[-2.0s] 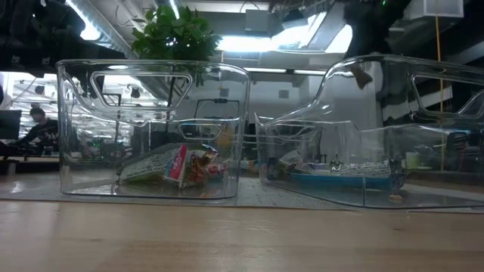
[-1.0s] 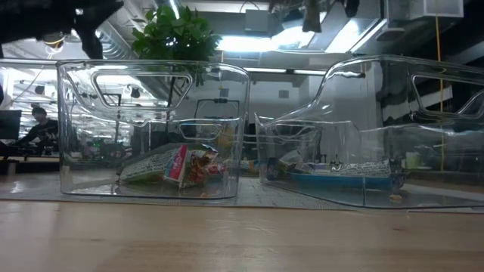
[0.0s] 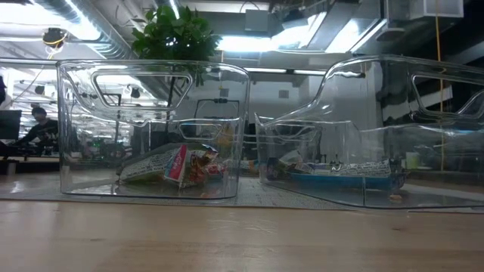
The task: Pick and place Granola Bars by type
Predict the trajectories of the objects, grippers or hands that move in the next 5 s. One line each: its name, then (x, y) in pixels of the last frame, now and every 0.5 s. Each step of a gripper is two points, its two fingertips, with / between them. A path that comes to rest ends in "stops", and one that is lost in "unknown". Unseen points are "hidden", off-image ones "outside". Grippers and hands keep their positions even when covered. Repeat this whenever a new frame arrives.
red-wrapped granola bar: hidden hidden hidden hidden hidden hidden hidden hidden (193, 34) (194, 99) (198, 153)
robot's left gripper: outside outside outside outside outside outside outside outside (183, 46)/(183, 45) (173, 108)/(173, 108) (177, 100)/(177, 94)

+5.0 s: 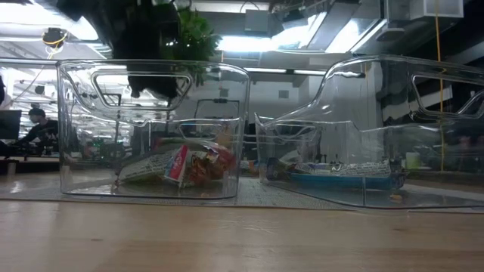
robot's left gripper: (177, 100)/(177, 94) (165, 24)/(161, 4) (154, 5)/outside (143, 52)/(137, 38) (135, 36)/(129, 24) (130, 68)/(123, 58) (130, 75)/(122, 69) stops
robot's right gripper: outside outside outside outside outside outside outside outside outside (386, 17)/(381, 25) (379, 63)/(376, 68)

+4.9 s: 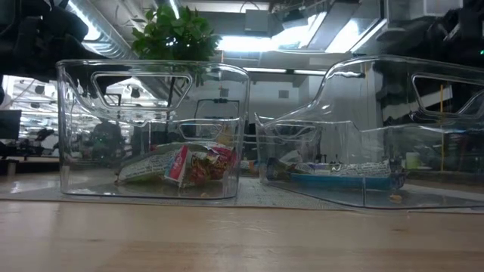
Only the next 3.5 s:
robot's right gripper: (382, 53)/(379, 59) (382, 66)/(379, 72) (390, 63)/(385, 69) stops

